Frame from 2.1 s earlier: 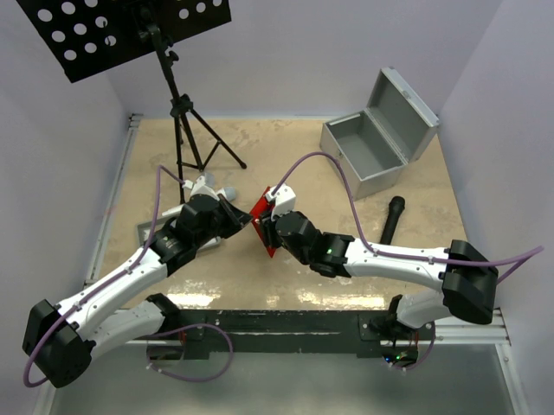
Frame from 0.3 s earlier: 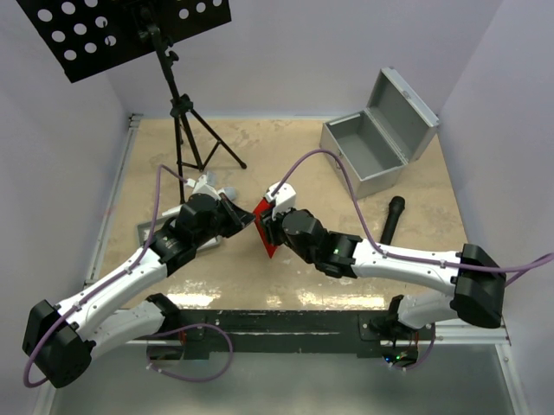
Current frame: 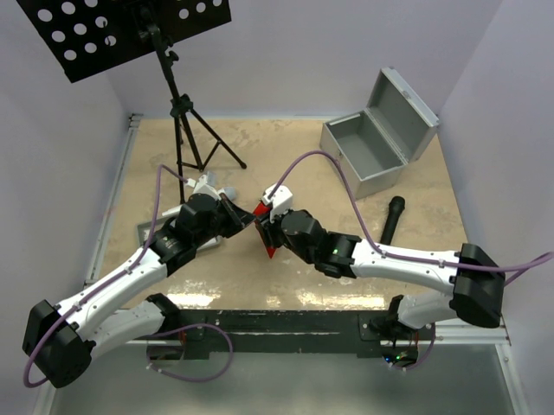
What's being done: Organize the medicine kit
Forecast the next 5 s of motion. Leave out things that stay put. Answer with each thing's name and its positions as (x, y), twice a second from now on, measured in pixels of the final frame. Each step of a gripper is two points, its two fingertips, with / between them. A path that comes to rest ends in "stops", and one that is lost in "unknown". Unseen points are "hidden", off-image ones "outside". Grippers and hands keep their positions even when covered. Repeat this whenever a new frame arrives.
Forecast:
robot's left gripper: (255, 216)/(255, 216) (255, 216)/(255, 216) (255, 216)/(255, 216) (255, 216)/(255, 216) (254, 216)/(254, 216) (254, 215)/(254, 215) (254, 215)/(254, 215) (253, 216)/(253, 216) (249, 224)/(249, 224) (249, 226)/(249, 226) (253, 218)/(253, 218)
robot's right gripper: (257, 225)/(266, 218) (258, 228)/(263, 223) (258, 227)/(262, 224) (259, 224)/(262, 222) (259, 225)/(262, 222) (260, 224)/(261, 223) (261, 223)/(262, 223) (263, 223)/(264, 222) (275, 219)/(275, 219) (271, 225)/(277, 221) (267, 234)/(275, 228)

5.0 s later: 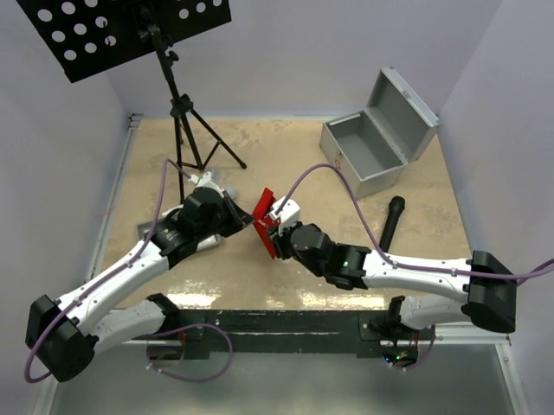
red first aid pouch: (268, 223) (271, 225) (275, 227) (277, 227) (279, 227) (279, 228) stops
robot's left gripper: (253, 218)/(253, 218) (255, 219)/(255, 219) (258, 220)/(258, 220) (260, 219)/(260, 219) (261, 220)/(261, 220) stops
robot's right gripper: (267, 234)/(275, 228) (276, 232)/(286, 225) (275, 232)/(285, 225) (271, 235)/(282, 228) (270, 232)/(277, 227) stops

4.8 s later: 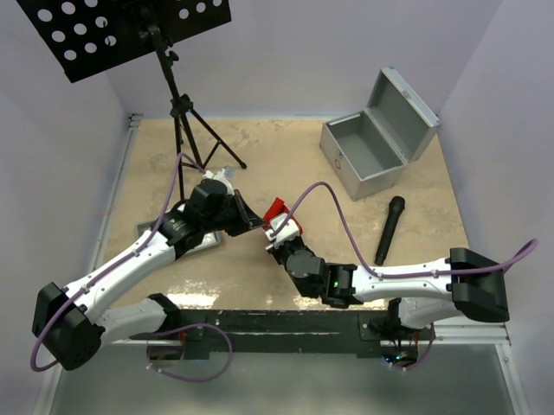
robot's left gripper: (264, 223)/(264, 223) (264, 226)/(264, 226) (262, 231)/(262, 231) (263, 229)/(263, 229) (262, 226)/(262, 226) (262, 226)/(262, 226) (262, 225)/(262, 225) (259, 226)/(265, 225) (261, 235)/(266, 233) (265, 229)/(269, 227) (267, 229)/(269, 228)

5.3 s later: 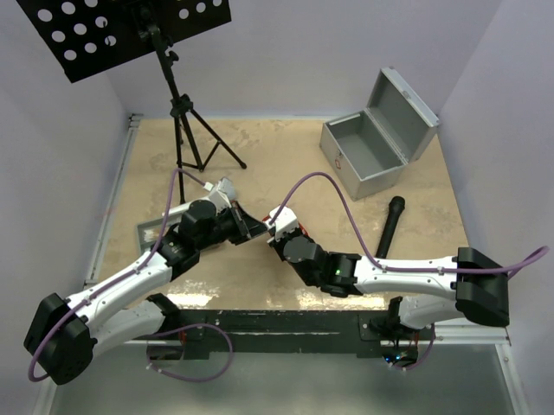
red first aid pouch: (285, 235) (283, 235) (280, 235) (274, 239) (267, 243) (260, 246) (254, 246) (251, 246) (247, 244) (242, 239) (244, 233)
robot's left gripper: (269, 227)/(269, 227) (267, 227)/(267, 227) (264, 228)/(264, 228) (258, 231)/(258, 231) (245, 236)/(245, 236) (234, 239)/(234, 239) (222, 239)/(222, 239) (219, 240)/(219, 240) (216, 240)/(216, 240) (222, 235)/(222, 235) (235, 227)/(235, 227)
robot's right gripper: (275, 228)/(275, 228) (275, 228)/(275, 228) (274, 226)/(274, 226) (276, 225)/(276, 225) (278, 224)/(278, 224) (282, 222)/(282, 222) (284, 221)/(284, 221) (284, 220)/(284, 220) (283, 220)/(283, 220) (281, 216)/(292, 211) (312, 168)/(327, 168)

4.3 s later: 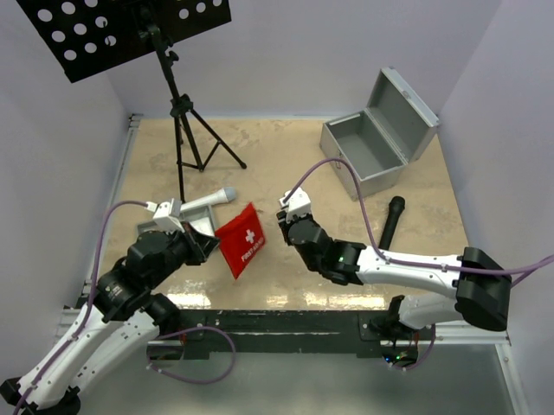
red first aid pouch: (241, 240) (243, 235) (245, 230) (247, 227) (245, 228) (242, 229) (237, 227) (231, 224) (233, 223) (238, 216) (243, 209)
grey metal case: (379, 138) (379, 138) (379, 138) (379, 138) (378, 145) (359, 162) (340, 177) (332, 186) (326, 188) stops
robot's left gripper: (218, 238)/(218, 238) (231, 229)/(231, 229) (241, 224)/(241, 224) (242, 225)/(242, 225) (239, 227)/(239, 227) (237, 227)/(237, 227) (230, 226)/(230, 226) (226, 222)/(226, 222) (228, 222)/(228, 222) (228, 222)/(228, 222) (237, 208)/(237, 208)
robot's right gripper: (283, 217)/(291, 213) (291, 196)/(305, 193) (329, 127)/(345, 128) (320, 138)/(339, 134) (330, 140)/(336, 138) (320, 156)/(321, 156) (283, 195)/(283, 195) (288, 223)/(288, 222) (289, 225)/(289, 223) (283, 218)/(288, 199) (284, 172)/(314, 150)

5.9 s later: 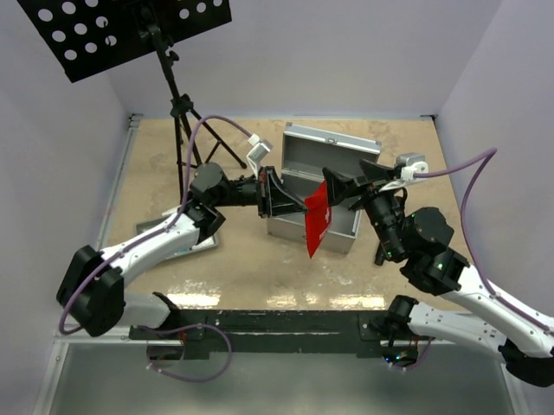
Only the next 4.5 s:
red first aid pouch: (318, 217) (322, 213) (310, 203) (321, 206) (332, 209) (337, 214) stops
robot's left gripper: (308, 207)/(308, 207) (312, 191)/(312, 191) (307, 188)/(307, 188) (322, 191)/(322, 191) (303, 183)/(307, 184) (266, 169)/(277, 171) (272, 184)/(288, 191) (269, 191)/(284, 198) stops
robot's right gripper: (325, 166)/(360, 159) (335, 166)/(369, 158) (334, 167)/(368, 158) (331, 169)/(365, 161) (330, 169)/(365, 160) (320, 171)/(355, 165) (351, 167)/(379, 178) (354, 198)/(372, 215) (355, 212)/(371, 229) (349, 220)/(365, 236)

